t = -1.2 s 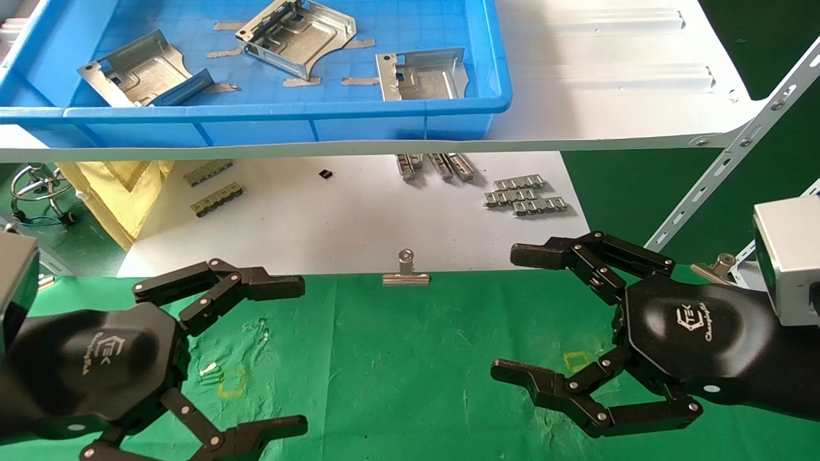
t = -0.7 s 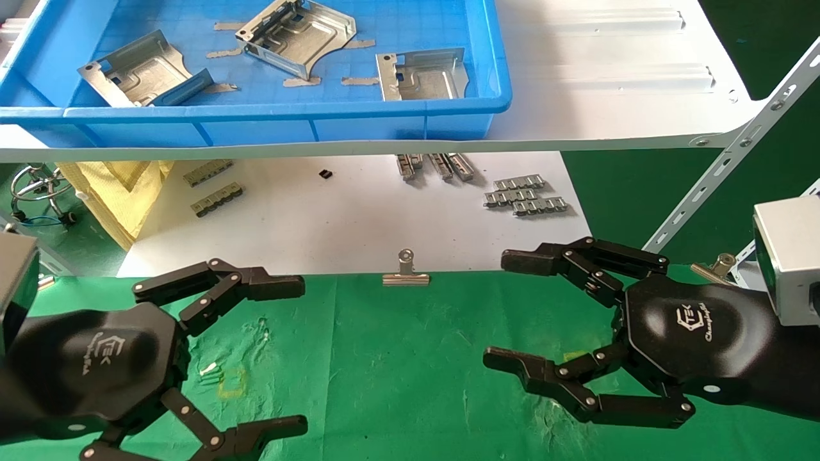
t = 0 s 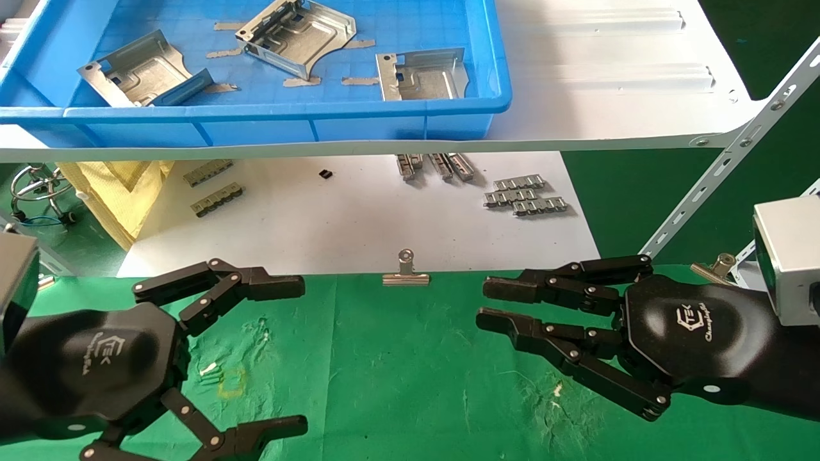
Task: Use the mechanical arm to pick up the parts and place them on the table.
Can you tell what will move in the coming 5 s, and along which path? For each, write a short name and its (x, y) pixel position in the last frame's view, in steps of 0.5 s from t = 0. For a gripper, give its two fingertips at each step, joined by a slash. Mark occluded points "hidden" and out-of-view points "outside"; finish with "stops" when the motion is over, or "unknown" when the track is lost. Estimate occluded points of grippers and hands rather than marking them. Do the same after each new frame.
silver metal bracket: (297, 35) (297, 35) (297, 35) (297, 35) (297, 35) (298, 32) (305, 43) (314, 58) (282, 181) (250, 305) (232, 380)
robot's left gripper: (306, 392)/(301, 281) (320, 151)/(293, 82) outside (310, 14)/outside (303, 21)/outside (291, 14)/(273, 2) outside outside (253, 185)/(251, 173) (245, 339)/(245, 329) (243, 346)/(244, 337)
robot's right gripper: (525, 318)/(528, 288) (524, 306)/(525, 299) (524, 304)/(525, 300) (524, 304)/(525, 300) (524, 304)/(525, 300) (524, 304)/(525, 300) (524, 306)/(525, 298) (526, 319)/(529, 287) (534, 341)/(540, 272) (541, 353)/(547, 265) (542, 354)/(549, 264)

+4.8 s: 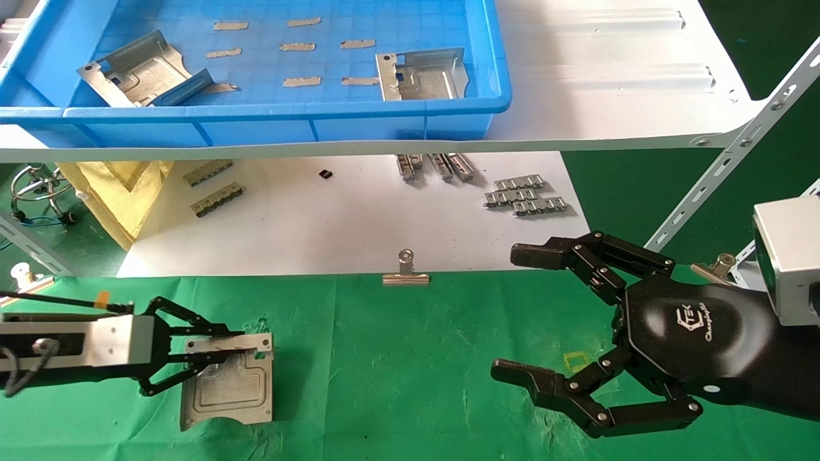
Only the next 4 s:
robot's left gripper: (242, 345)/(243, 336) (242, 338)/(242, 324) (238, 324)/(228, 295) (245, 326)/(230, 280) (267, 319)/(250, 263) (284, 321)/(269, 254) (298, 352)/(289, 264) (308, 406)/(305, 291) (308, 403)/(304, 289)

